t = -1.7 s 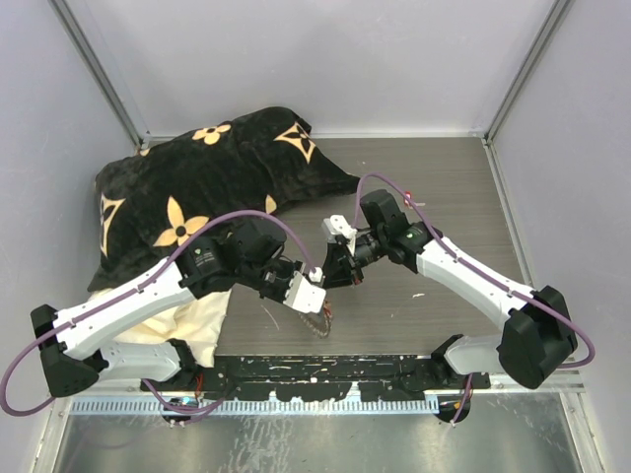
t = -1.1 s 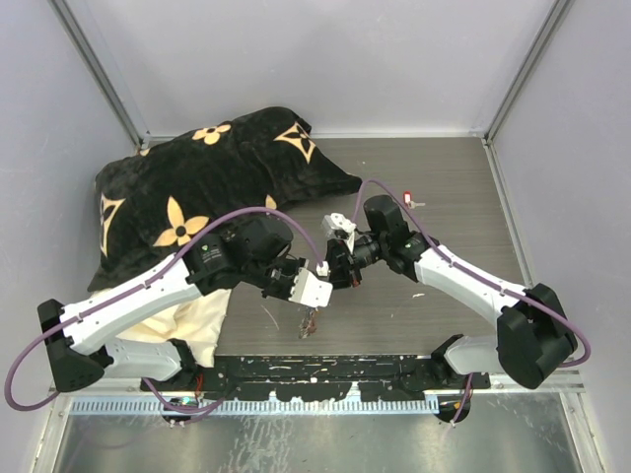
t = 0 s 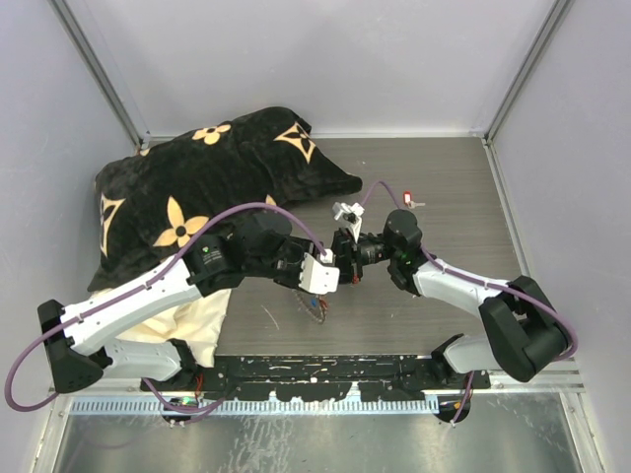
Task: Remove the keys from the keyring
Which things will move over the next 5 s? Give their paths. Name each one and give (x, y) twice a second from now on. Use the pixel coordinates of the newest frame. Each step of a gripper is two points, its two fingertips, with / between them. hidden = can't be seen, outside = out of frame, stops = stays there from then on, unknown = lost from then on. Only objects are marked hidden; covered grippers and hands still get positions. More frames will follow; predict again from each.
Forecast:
large metal keyring with keys and colored tags: (312, 297) (312, 290) (309, 285) (308, 281) (310, 279) (311, 279) (310, 278) (310, 277) (310, 277) (310, 277) (305, 273)
robot's left gripper: (317, 254)/(314, 274) (314, 241)/(313, 268) (312, 219)/(319, 251) (294, 229)/(308, 252) (293, 245)/(301, 254) (298, 249)/(304, 258) (301, 255)/(306, 262) (306, 258)/(308, 262) (307, 260)/(308, 261) (307, 261)/(308, 261) (301, 260)/(302, 260)
robot's right gripper: (310, 282)/(310, 282) (308, 275)/(308, 275) (307, 267)/(307, 267) (308, 262)/(308, 262) (309, 261)/(309, 261) (310, 261)/(309, 261) (310, 261)/(310, 261) (310, 260)/(310, 260) (310, 260)/(310, 260) (310, 260)/(310, 260) (315, 260)/(314, 254)

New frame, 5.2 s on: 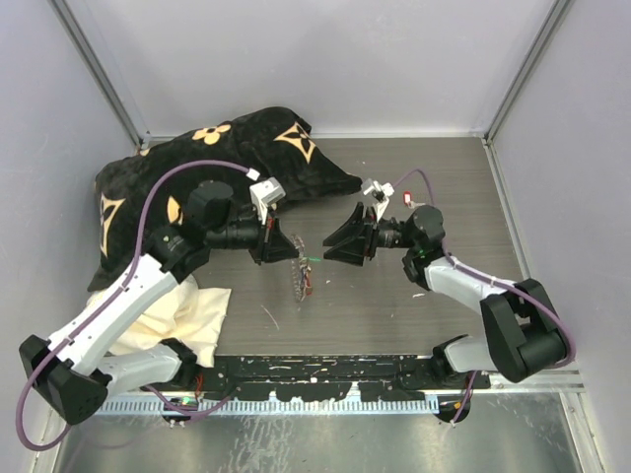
large metal keyring with keys and colored tags: (301, 269) (301, 285) (303, 289) (312, 287) (317, 291) (317, 291) (317, 290) (319, 289) stops
robot's left gripper: (298, 252)/(298, 252) (302, 273)/(302, 274) (304, 276)/(305, 277) (313, 275)/(313, 276) (316, 275)/(317, 276) (317, 276)/(317, 277) (315, 278)/(316, 279) (317, 277)/(318, 278) (315, 270)/(318, 280) (302, 267)/(310, 285) (313, 269)/(317, 281)
robot's right gripper: (324, 254)/(323, 242) (319, 259)/(315, 239) (317, 280)/(313, 265) (317, 272)/(313, 258) (321, 272)/(318, 262) (320, 274)/(318, 265) (319, 279)/(317, 273) (317, 279)/(317, 277) (318, 276)/(318, 276) stops

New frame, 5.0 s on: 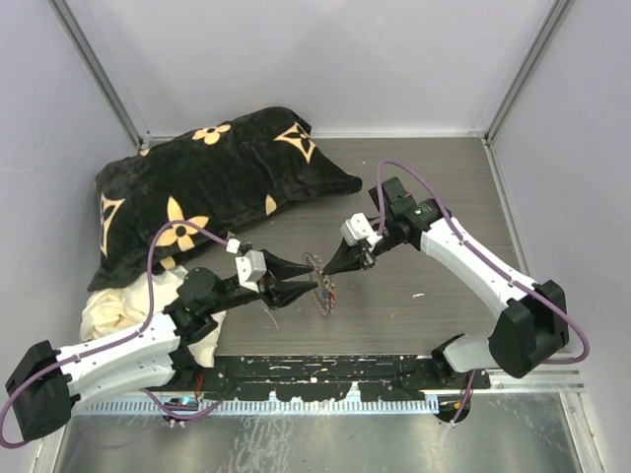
robot's left gripper: (313, 268)/(317, 281) (312, 273)/(314, 281) (319, 270)/(321, 278) (321, 271)/(323, 276) (323, 271)/(324, 276) (323, 272)/(323, 273) (318, 269)/(318, 270) stops
robot's right gripper: (322, 274)/(322, 274) (323, 276)/(323, 276) (323, 275)/(323, 275) (323, 275)/(323, 275) (323, 275)/(323, 275) (323, 275)/(323, 275) (324, 272)/(321, 266) (320, 266)/(318, 260) (319, 264)/(317, 259) (322, 292)/(318, 285) (335, 265)/(329, 245)

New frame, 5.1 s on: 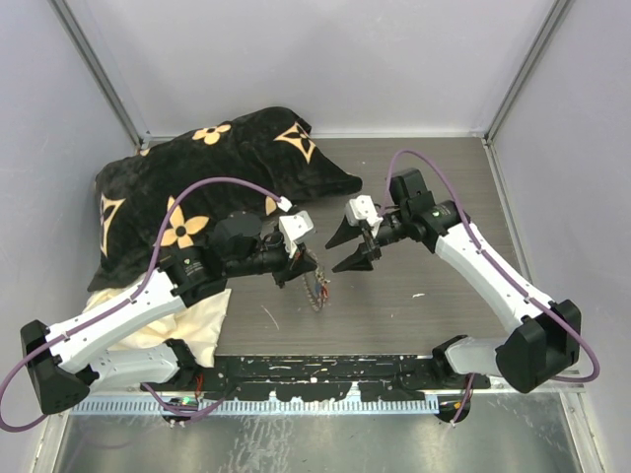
large metal keyring with keys and colored tags: (314, 281) (317, 281) (315, 280) (316, 283) (319, 288) (319, 287) (319, 289) (319, 288) (319, 288) (319, 292) (320, 294)
robot's left gripper: (316, 264)/(317, 265) (316, 261)/(317, 262) (315, 259)/(316, 260) (317, 268)/(317, 269) (320, 270)/(321, 271) (320, 270)/(320, 271) (320, 271)/(321, 272) (320, 271)/(321, 272) (321, 271)/(321, 272) (321, 272)/(321, 273) (321, 271)/(323, 278)
robot's right gripper: (332, 270)/(325, 248) (326, 282)/(321, 270) (325, 295)/(319, 283) (337, 260)/(335, 252) (323, 258)/(323, 255) (323, 272)/(322, 266) (323, 274)/(321, 267) (323, 279)/(320, 270) (322, 281)/(319, 275) (320, 277)/(320, 277) (321, 280)/(321, 280)

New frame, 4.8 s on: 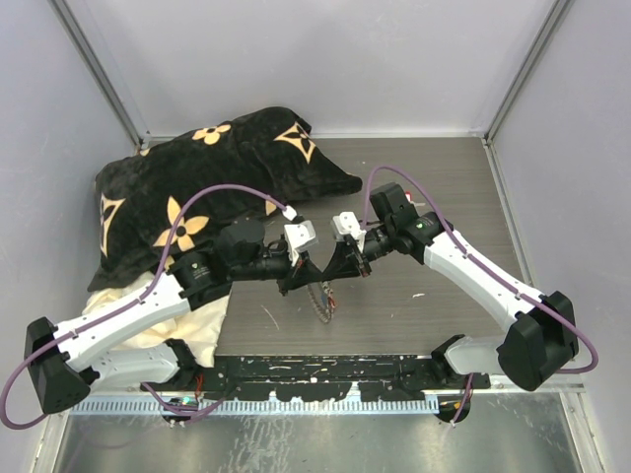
robot's left gripper: (322, 274)/(323, 276) (306, 269)/(313, 291) (319, 273)/(322, 286) (325, 278)/(327, 289) (330, 284)/(331, 289) (327, 282)/(327, 283) stops
robot's right gripper: (321, 279)/(321, 279) (323, 282)/(323, 282) (330, 286)/(330, 286) (331, 285)/(331, 285) (331, 285)/(331, 285) (332, 286)/(331, 284) (330, 287)/(327, 281) (327, 284)/(324, 278) (330, 288)/(324, 277) (326, 288)/(323, 280) (323, 287)/(323, 287)

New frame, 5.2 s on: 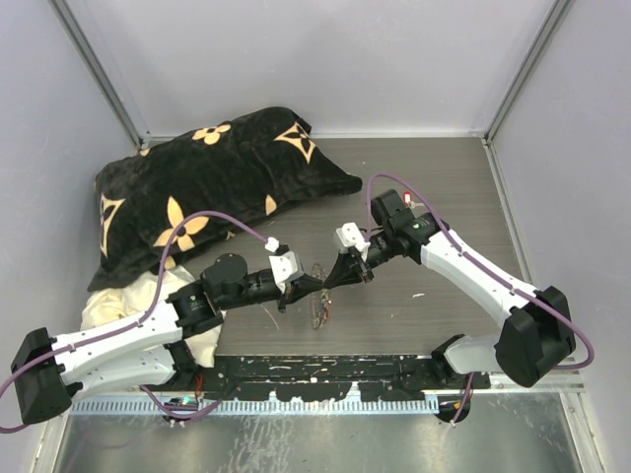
large metal keyring with keys and colored tags: (319, 297) (320, 281) (320, 280) (322, 282) (322, 278) (323, 279) (323, 280) (323, 281) stops
robot's left gripper: (322, 283)/(323, 285) (301, 273)/(308, 291) (310, 261)/(316, 275) (310, 256)/(317, 269) (314, 258)/(319, 266) (316, 260)/(319, 265) (319, 263)/(320, 264) (320, 268)/(321, 269) (319, 269)/(319, 270) (318, 271)/(319, 272) (315, 266)/(315, 267)
robot's right gripper: (324, 287)/(324, 287) (324, 262)/(324, 262) (328, 258)/(328, 258) (324, 259)/(324, 259) (323, 261)/(323, 261) (322, 262)/(322, 262) (322, 263)/(322, 263) (323, 274)/(318, 264) (338, 257)/(336, 240) (342, 254)/(342, 248) (339, 272)/(337, 265)

